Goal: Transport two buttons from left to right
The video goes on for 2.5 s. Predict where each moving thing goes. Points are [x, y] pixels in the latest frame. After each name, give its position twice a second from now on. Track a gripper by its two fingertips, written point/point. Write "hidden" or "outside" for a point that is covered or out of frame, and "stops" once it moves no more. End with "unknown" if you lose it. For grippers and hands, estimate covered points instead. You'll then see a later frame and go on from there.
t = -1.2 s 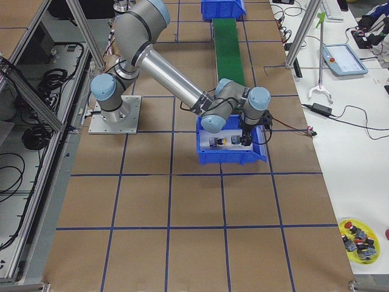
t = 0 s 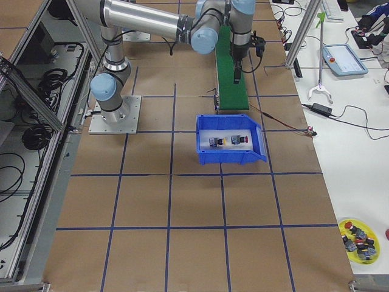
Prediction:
robot's right gripper: [237, 72]/[236, 85] [221, 42]/[220, 53] [211, 38]/[210, 49] stops

